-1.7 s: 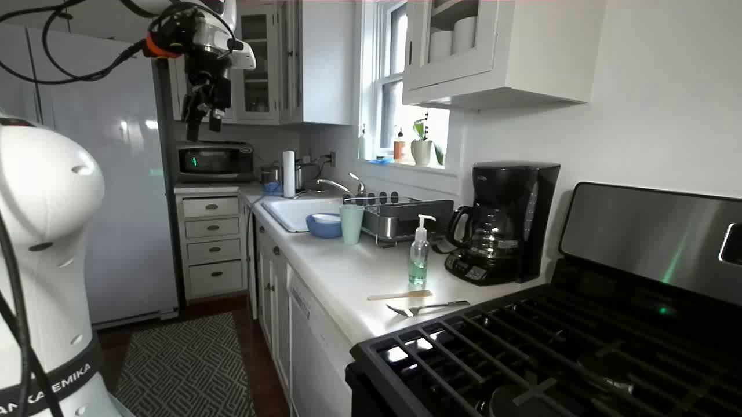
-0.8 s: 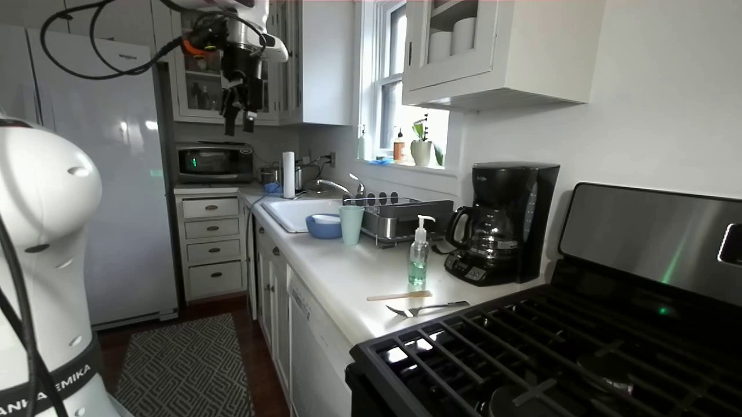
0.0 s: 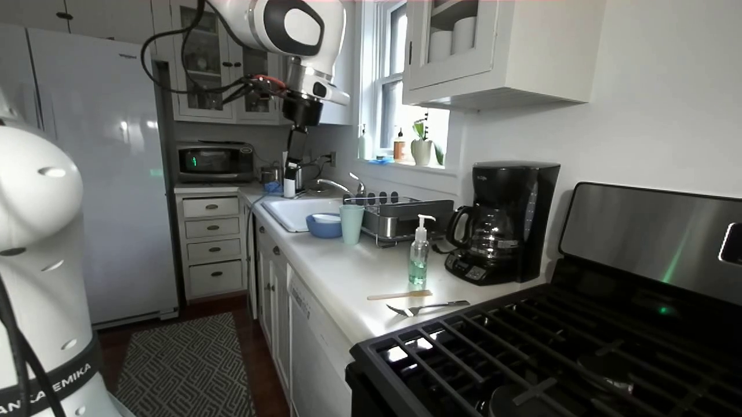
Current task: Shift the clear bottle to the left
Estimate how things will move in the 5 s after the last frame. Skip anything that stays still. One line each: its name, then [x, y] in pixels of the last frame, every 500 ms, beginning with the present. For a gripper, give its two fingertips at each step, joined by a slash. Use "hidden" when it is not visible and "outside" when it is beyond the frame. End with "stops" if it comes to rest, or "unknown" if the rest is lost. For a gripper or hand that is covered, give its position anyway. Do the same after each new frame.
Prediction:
clear pump bottle with green liquid: [419, 258] [419, 258] [419, 258] [419, 258] [419, 258] [419, 258] [419, 258] [419, 258] [419, 258] [419, 253] [403, 234]
gripper: [291, 179]/[291, 170] [318, 185]/[325, 171] [321, 185]/[328, 172] [341, 200]/[352, 189] [378, 207]/[390, 197] [384, 218]/[397, 209] [398, 226]/[410, 218] [410, 233]/[421, 224] [419, 238]/[427, 233] [423, 236]/[426, 233] [404, 213]/[409, 211]

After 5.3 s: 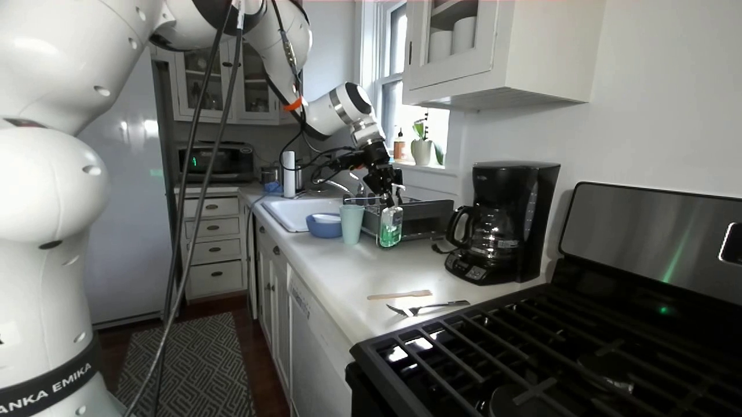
clear pump bottle with green liquid: [392, 221] [400, 226] [400, 226] [403, 225] [407, 226] [411, 228] [412, 230] stops
gripper: [393, 205]/[400, 203] [398, 211]/[406, 208] [399, 211]/[407, 208] [400, 210]/[407, 207] [406, 210]/[413, 208] [409, 213]/[415, 210] [411, 216]/[417, 213] [407, 215]/[419, 209] [402, 213]/[417, 206] [398, 209]/[416, 200] [393, 196]/[408, 188]

